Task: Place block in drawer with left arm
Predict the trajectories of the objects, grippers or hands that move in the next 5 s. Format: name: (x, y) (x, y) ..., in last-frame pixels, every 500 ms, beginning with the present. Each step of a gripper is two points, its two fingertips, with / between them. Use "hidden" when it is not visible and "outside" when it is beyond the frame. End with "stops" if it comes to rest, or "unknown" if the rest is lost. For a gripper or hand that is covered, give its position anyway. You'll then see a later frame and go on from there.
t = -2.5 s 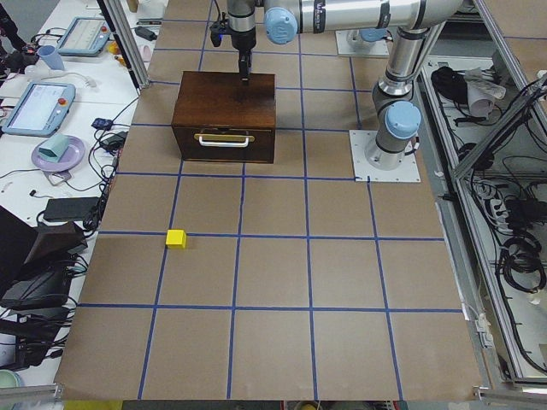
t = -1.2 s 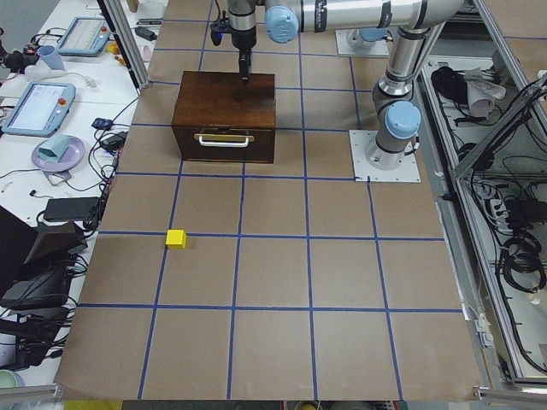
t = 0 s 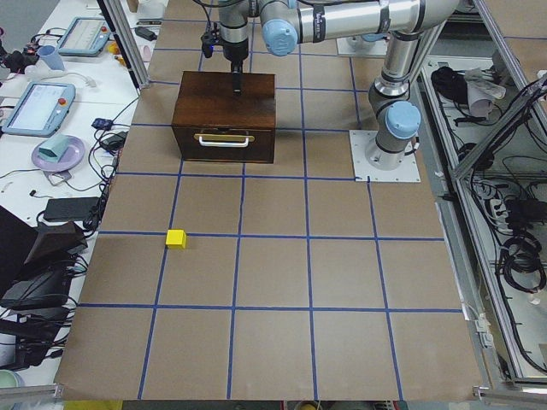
robot's left gripper: (238, 96)/(239, 78) (231, 122)/(233, 102) (221, 149)/(225, 126) (218, 159)/(222, 136) (218, 162)/(222, 139) (218, 163)/(221, 140) (219, 166)/(222, 142) stops

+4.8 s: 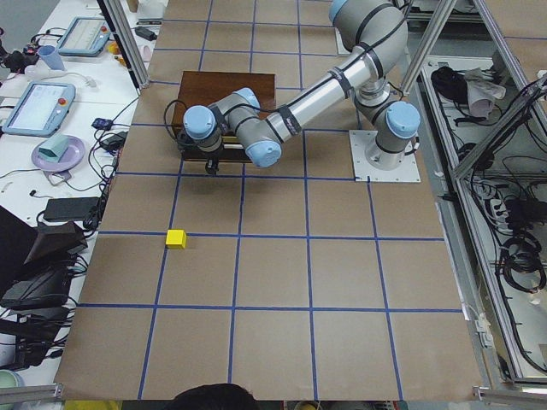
wooden drawer with white handle: (225, 131) (224, 132) (224, 134) (224, 136) (223, 139) (223, 142) (223, 145) (222, 149) stops
robot's left gripper: (217, 169)/(221, 145) (215, 170)/(221, 146) (213, 172)/(220, 149) (212, 177)/(220, 154) (210, 181)/(218, 158) (210, 185)/(218, 162) (208, 191)/(217, 168) (206, 194)/(216, 172) (204, 197)/(214, 174) stops

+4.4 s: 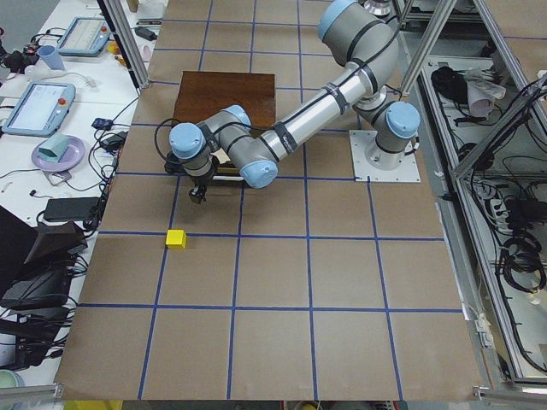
yellow block: (176, 239) (176, 239) (176, 239) (176, 239) (176, 239) (176, 239) (176, 239) (176, 239) (176, 240) (178, 237) (184, 211)
robot's left gripper: (204, 199)/(215, 176) (205, 201)/(215, 178) (204, 199)/(215, 176) (197, 203)/(209, 179) (186, 224)/(197, 199) (179, 245)/(186, 220) (177, 250)/(181, 225) (175, 248)/(179, 223) (174, 251)/(178, 227) (172, 248)/(175, 233) (173, 234)/(175, 220)

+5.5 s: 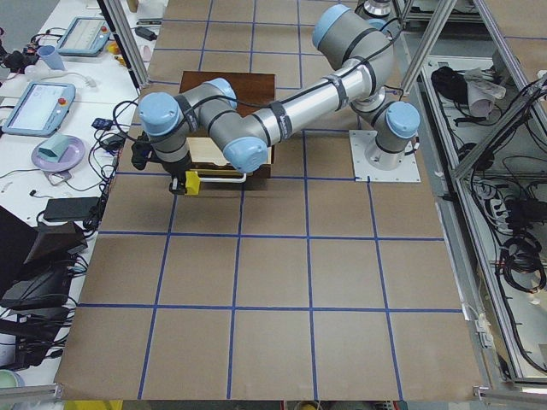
yellow block: (190, 183) (198, 145) (206, 137) (214, 146) (216, 150) stops
robot's left gripper: (184, 190)/(187, 175) (193, 145)/(194, 130) (207, 145)/(208, 132) (212, 156)/(212, 143) (215, 158)/(215, 145) (214, 159)/(214, 136) (214, 146)/(215, 123) (213, 122)/(214, 100) (226, 89)/(227, 70) (241, 82)/(242, 65) (247, 79)/(249, 62)

